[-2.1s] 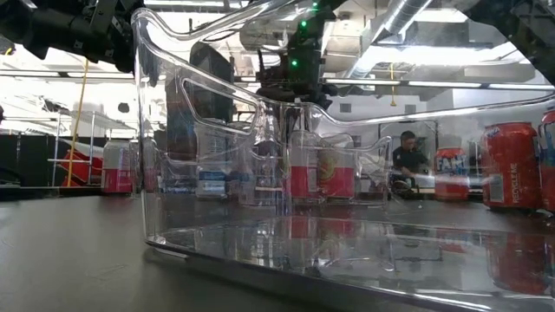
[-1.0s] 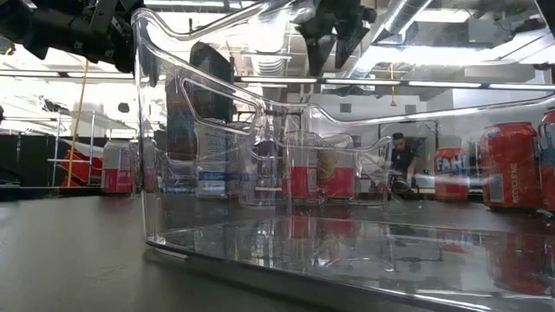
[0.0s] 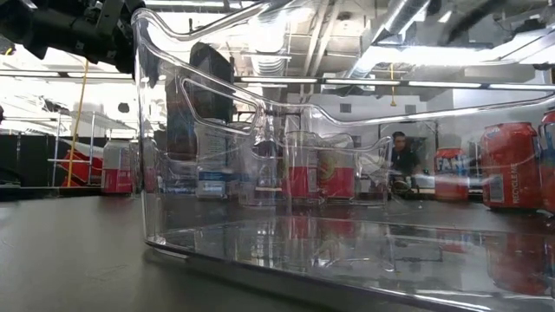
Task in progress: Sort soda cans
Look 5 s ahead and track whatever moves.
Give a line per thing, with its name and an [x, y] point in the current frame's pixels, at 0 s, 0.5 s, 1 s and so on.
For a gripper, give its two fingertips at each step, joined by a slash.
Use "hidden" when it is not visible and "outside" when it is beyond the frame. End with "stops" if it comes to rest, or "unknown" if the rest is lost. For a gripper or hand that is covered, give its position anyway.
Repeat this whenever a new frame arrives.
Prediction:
robot's left gripper: [187, 66]/[187, 66] [188, 68]/[188, 68] [188, 68]/[188, 68] [188, 69]/[188, 69] [191, 56]/[191, 56] [205, 82]/[205, 82] [194, 83]/[194, 83] [152, 55]/[167, 56] [143, 95]/[160, 98] [129, 107]/[149, 114] [128, 108]/[151, 116]
robot's right gripper: [424, 25]/[437, 45] [419, 66]/[454, 68] [413, 101]/[454, 96] [418, 142]/[456, 135] [423, 148]/[459, 141] [398, 136]/[432, 132] [361, 118]/[387, 114] [327, 92]/[350, 91] [320, 76]/[343, 74] [340, 103]/[364, 92] [344, 84]/[369, 72]

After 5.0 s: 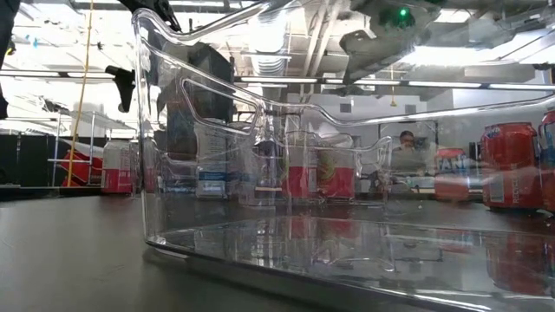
robot's left gripper: [128, 108]/[151, 116] [118, 125]/[145, 133] [119, 127]/[147, 136] [115, 124]/[144, 134] [113, 128]/[142, 138] [110, 132]/[139, 142] [108, 134]/[137, 144] [109, 135]/[138, 144] [109, 140]/[138, 149] [108, 146]/[137, 155] [109, 147]/[139, 155]
robot's right gripper: [344, 84]/[369, 72] [349, 72]/[374, 61] [345, 67]/[366, 54] [331, 62]/[352, 53] [329, 67]/[348, 59] [324, 71]/[341, 62] [323, 73]/[338, 64] stops

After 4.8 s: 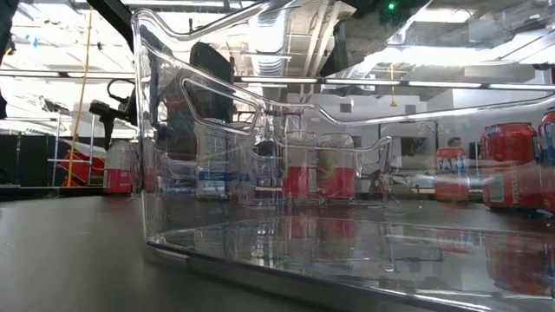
robot's left gripper: [109, 147]/[138, 155] [115, 147]/[144, 155] [117, 147]/[146, 155] [116, 149]/[145, 156] [120, 149]/[150, 157] [117, 137]/[148, 145] [146, 96]/[172, 99] [162, 98]/[182, 101] [156, 114]/[175, 117] [162, 95]/[164, 96] [140, 104]/[140, 104]
robot's right gripper: [321, 74]/[336, 67] [321, 74]/[336, 67] [321, 74]/[336, 67] [321, 74]/[336, 67] [321, 75]/[335, 67] [321, 75]/[335, 68] [318, 72]/[333, 66] [319, 78]/[334, 72] [320, 82]/[336, 76] stops

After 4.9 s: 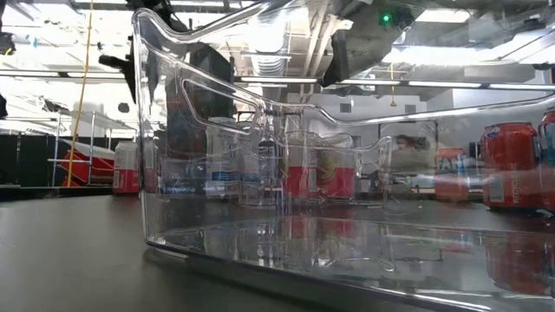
robot's left gripper: [139, 101]/[139, 101] [129, 114]/[136, 116] [124, 124]/[149, 131] [121, 133]/[147, 141] [124, 133]/[151, 140] [120, 138]/[150, 146] [118, 150]/[147, 160] [121, 153]/[150, 162] [123, 156]/[149, 163] [127, 156]/[152, 163] [129, 155]/[154, 162]

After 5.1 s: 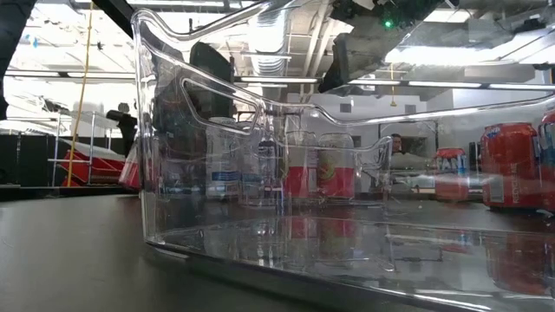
pink and white soda can: [140, 166] [151, 145] [171, 111] [191, 77] [215, 51] [251, 64] [261, 99] [262, 128] [258, 152] [260, 153] [262, 159]
robot's left gripper: [129, 153]/[153, 160] [136, 125]/[161, 129] [150, 97]/[173, 96] [168, 80]/[186, 76] [205, 44]/[217, 30] [240, 66]/[250, 55] [252, 102]/[262, 96] [256, 122]/[266, 119] [249, 143]/[258, 143] [256, 144]/[266, 143] [253, 153]/[263, 155]
robot's right gripper: [319, 90]/[333, 86] [318, 89]/[331, 84] [317, 88]/[329, 81] [322, 92]/[332, 84] [333, 99]/[342, 92] [363, 44]/[371, 47] [387, 14]/[390, 24] stops

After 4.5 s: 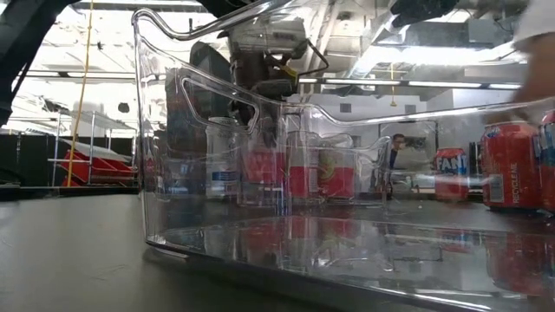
pink and white soda can: [260, 153] [262, 159] [265, 164] [266, 168] stops
robot's left gripper: [256, 144]/[266, 143] [253, 153]/[263, 155] [256, 153]/[271, 154] [257, 135]/[273, 133] [252, 84]/[268, 76] [206, 25]/outside [201, 65]/[214, 57] [231, 68]/[233, 65] [268, 58]/[268, 58] [272, 57]/[272, 57] [262, 69]/[262, 69]
robot's right gripper: [390, 12]/[392, 24] [390, 12]/[392, 24] [390, 14]/[393, 26] [391, 15]/[393, 27] [392, 15]/[392, 26] [382, 36]/[374, 38] [399, 48]/[402, 55] [423, 51]/[426, 59] [482, 34]/[481, 35] [466, 66]/[466, 66] [438, 92]/[447, 92]

